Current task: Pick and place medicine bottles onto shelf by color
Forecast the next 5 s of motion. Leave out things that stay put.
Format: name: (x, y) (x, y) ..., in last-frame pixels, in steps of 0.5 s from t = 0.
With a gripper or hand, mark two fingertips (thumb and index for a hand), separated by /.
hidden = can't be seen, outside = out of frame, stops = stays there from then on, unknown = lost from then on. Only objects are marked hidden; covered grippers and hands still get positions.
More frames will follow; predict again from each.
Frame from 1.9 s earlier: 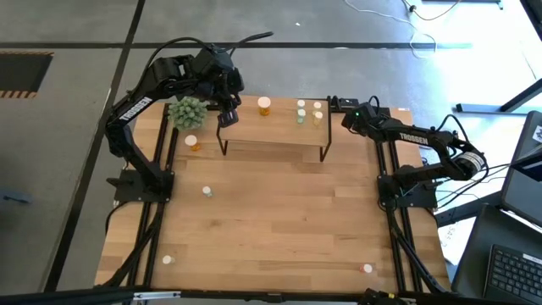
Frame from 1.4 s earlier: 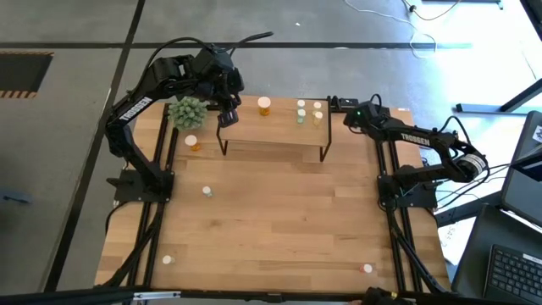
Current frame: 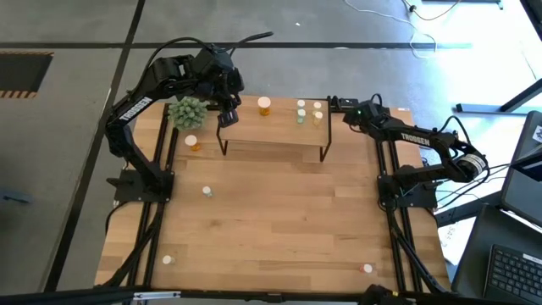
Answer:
human hand: outside outside outside outside outside outside outside (375, 299)/(376, 293) (373, 286)/(372, 278) (377, 275)/(375, 267) (378, 270)/(373, 263)
robot's right gripper: (357, 119)/(367, 124) (362, 112)/(371, 119) (365, 112)/(373, 118) (365, 112)/(373, 118) (355, 122)/(364, 126) (367, 116)/(377, 121) (365, 116)/(373, 122) (362, 114)/(375, 125) (359, 116)/(370, 129) (363, 112)/(371, 127) (366, 108)/(371, 124)

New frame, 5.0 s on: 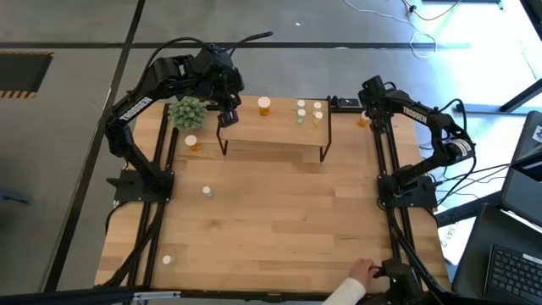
orange pill bottle with white cap: (363, 120) (363, 120) (365, 122) (366, 123) (364, 124) (360, 125) (358, 126) stops
human hand: (378, 270)/(373, 263) (378, 269)/(373, 262) (380, 271)/(375, 263) (379, 275)/(375, 266) (376, 282)/(373, 272) (372, 291)/(369, 280) (370, 297)/(367, 287) outside outside outside outside
robot's right gripper: (366, 108)/(371, 124) (365, 108)/(370, 123) (366, 111)/(370, 125) (367, 114)/(370, 125) (363, 115)/(368, 125) (357, 120)/(364, 128) (355, 122)/(363, 129) stops

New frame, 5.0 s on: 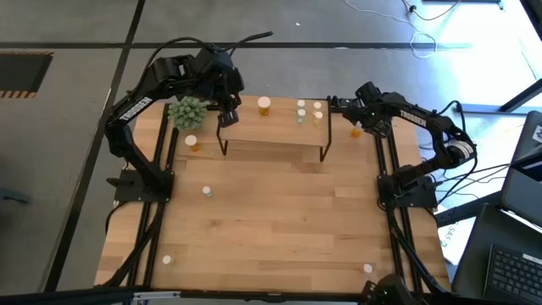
orange pill bottle with white cap: (357, 130) (359, 129) (361, 134) (350, 153) (347, 161) (335, 160) (314, 161) (293, 169) (283, 175) hidden hidden
robot's left gripper: (239, 93)/(241, 102) (239, 93)/(241, 102) (245, 88)/(247, 97) (243, 89)/(246, 98) (242, 89)/(245, 97) (240, 107)/(242, 115) (237, 118)/(239, 128) (223, 119)/(224, 129) (219, 135)/(219, 145) stops
robot's right gripper: (354, 125)/(364, 131) (356, 125)/(366, 129) (358, 133)/(369, 133) (348, 154)/(357, 150) (348, 167)/(353, 159) (340, 164)/(344, 153) (317, 168)/(320, 155) (292, 175)/(294, 162) (282, 182)/(283, 170) (277, 187)/(277, 175) (276, 192)/(275, 180)

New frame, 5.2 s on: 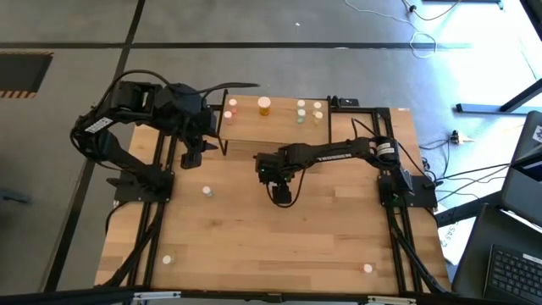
robot's left gripper: (219, 138)/(219, 148) (219, 138)/(219, 148) (219, 138)/(219, 148) (219, 137)/(219, 147) (218, 137)/(218, 148) (218, 141)/(217, 151) (241, 150)/(241, 159) (256, 162)/(256, 171) (264, 171)/(264, 179) (276, 172)/(275, 181) (271, 172)/(271, 180)
robot's right gripper: (275, 191)/(275, 180) (275, 189)/(275, 177) (275, 188)/(275, 175) (276, 181)/(277, 168) (275, 177)/(276, 162) (285, 167)/(286, 151) (327, 156)/(325, 138) (343, 158)/(341, 139) (333, 168)/(331, 150) stops

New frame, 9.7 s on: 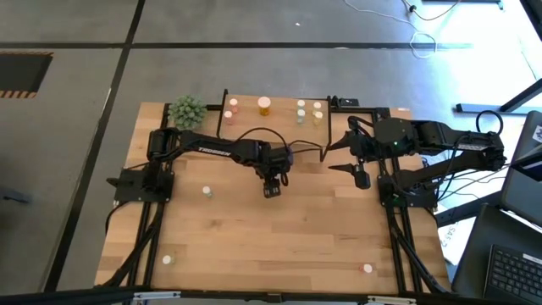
robot's left gripper: (275, 175)/(277, 185) (275, 180)/(277, 189) (280, 166)/(283, 177) (274, 139)/(279, 149) (263, 115)/(268, 125) stops
robot's right gripper: (328, 168)/(326, 150) (328, 168)/(326, 150) (328, 168)/(326, 150) (328, 168)/(326, 150) (328, 168)/(326, 150) (325, 151)/(328, 133) stops

